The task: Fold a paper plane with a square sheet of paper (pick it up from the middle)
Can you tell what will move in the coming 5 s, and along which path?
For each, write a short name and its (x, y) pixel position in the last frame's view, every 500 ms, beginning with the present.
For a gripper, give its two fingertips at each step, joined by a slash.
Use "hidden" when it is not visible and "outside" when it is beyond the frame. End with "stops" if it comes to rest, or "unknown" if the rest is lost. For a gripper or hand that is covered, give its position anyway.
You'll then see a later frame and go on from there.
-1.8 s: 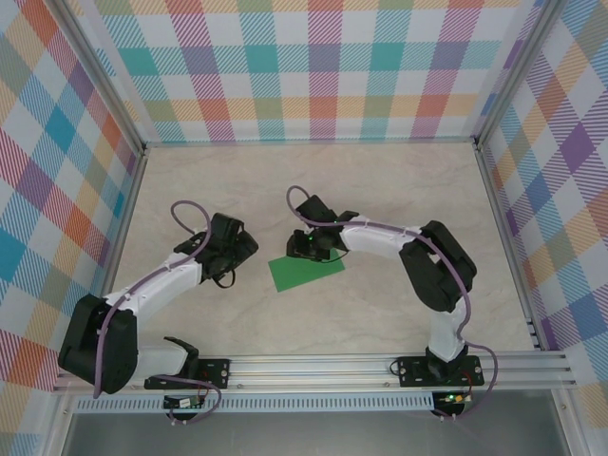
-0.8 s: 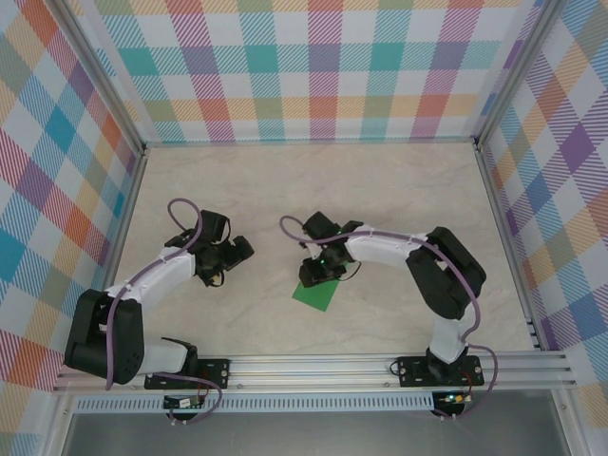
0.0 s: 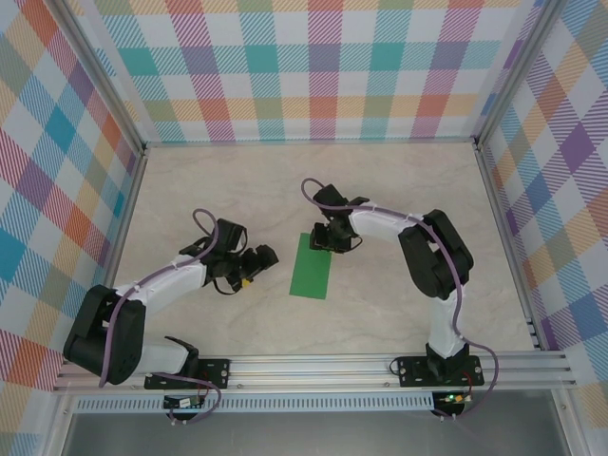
robot's left gripper: (253, 278)/(275, 263) (262, 281)/(279, 267) (232, 280)/(248, 261) (228, 286)/(244, 265) (227, 286)/(244, 265) (231, 285)/(247, 266) (269, 275)/(274, 270) (294, 278)/(295, 278) stops
robot's right gripper: (315, 248)/(327, 250) (304, 264)/(324, 262) (289, 288)/(314, 277) (291, 288)/(314, 278) (292, 288)/(314, 278) (295, 285)/(314, 278) (298, 280)/(314, 278) (302, 278)/(317, 277) (303, 274)/(317, 274) (306, 267)/(316, 268) (318, 268)/(323, 268)

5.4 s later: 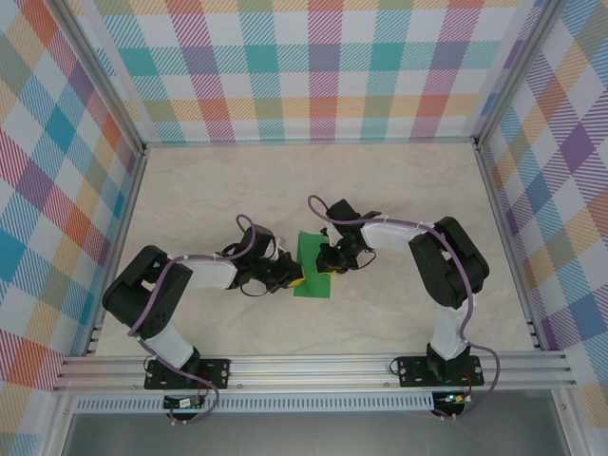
robot's left gripper: (305, 278)/(305, 278) (311, 273)/(313, 272) (312, 272)/(315, 270) (312, 271)/(315, 268) (313, 270)/(316, 267) (314, 265)/(317, 262) (319, 267)/(320, 265) stops
robot's right gripper: (319, 272)/(324, 273) (319, 269)/(324, 270) (324, 264)/(331, 266) (323, 261)/(333, 264) (323, 265)/(327, 267) stops

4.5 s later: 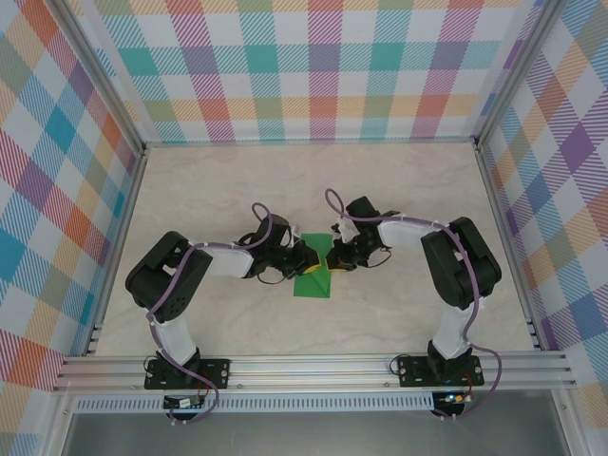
robot's left gripper: (320, 265)/(321, 264) (320, 265)/(321, 264) (320, 268)/(321, 267) (319, 268)/(321, 267) (317, 272)/(318, 271) (317, 273)/(318, 272) (316, 273)/(317, 273) (316, 274)/(316, 274) (316, 274)/(316, 274) (310, 276)/(310, 276) (308, 269)/(308, 269)

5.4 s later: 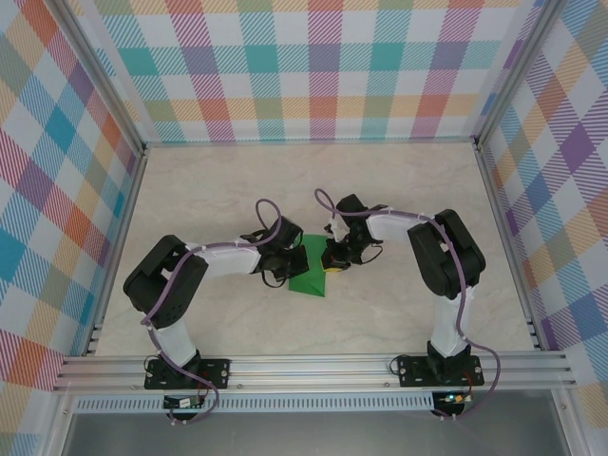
robot's left gripper: (304, 269)/(304, 269) (295, 263)/(297, 262) (292, 255)/(295, 254) (301, 266)/(302, 266) stops
robot's right gripper: (324, 270)/(325, 270) (324, 269)/(325, 269) (324, 268)/(325, 268) (319, 261)/(320, 261) (318, 253)/(321, 253) (310, 276)/(311, 276) (313, 279)/(313, 279) (315, 283)/(315, 283) (317, 285)/(317, 285) (324, 288)/(324, 288) (317, 281)/(317, 281)

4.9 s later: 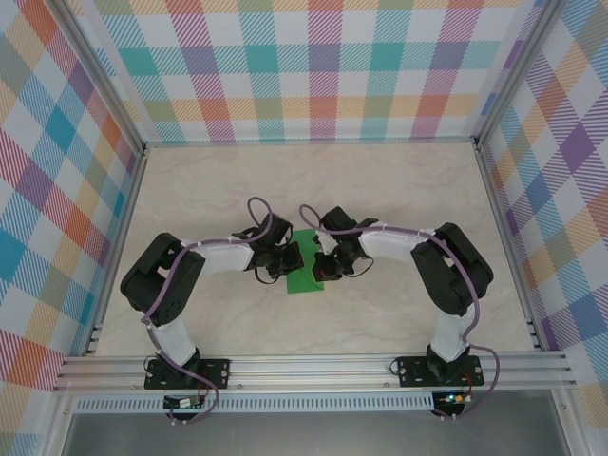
robot's left gripper: (299, 266)/(299, 266) (300, 265)/(300, 265) (311, 273)/(311, 273) (311, 276)/(311, 276) (308, 273)/(308, 273) (287, 258)/(287, 258) (279, 253)/(286, 250) (272, 261)/(286, 251) (283, 265)/(296, 254) (294, 269)/(306, 259) (304, 262)/(309, 258)
robot's right gripper: (316, 280)/(316, 280) (319, 284)/(319, 284) (319, 284)/(320, 284) (320, 285)/(320, 285) (321, 285)/(321, 285) (321, 285)/(321, 285) (317, 274)/(323, 274) (312, 253)/(323, 254) (310, 258)/(312, 258) (317, 254)/(318, 254) (317, 252)/(323, 253)

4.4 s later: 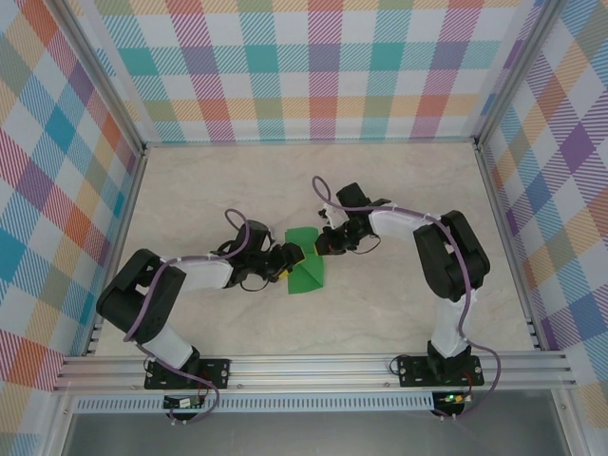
green paper sheet: (304, 260) (304, 259) (303, 258) (285, 235) (231, 233) (263, 246) (269, 249) (276, 253) stops
robot's left gripper: (292, 269)/(304, 259) (303, 262)/(309, 257) (306, 260)/(308, 259) (282, 228)/(283, 228) (243, 233)/(244, 233) (271, 251)/(273, 252) (287, 258)/(298, 260) (300, 259)/(312, 257) (300, 263)/(315, 260) (306, 261)/(308, 261) (305, 262)/(305, 262)
robot's right gripper: (316, 253)/(317, 253) (317, 253)/(320, 253) (324, 233)/(340, 237) (334, 220)/(361, 225) (342, 220)/(371, 226) (347, 223)/(378, 229) (347, 226)/(378, 232) (344, 230)/(371, 238) (323, 239)/(342, 247) (321, 242)/(331, 247) (309, 248)/(310, 249)

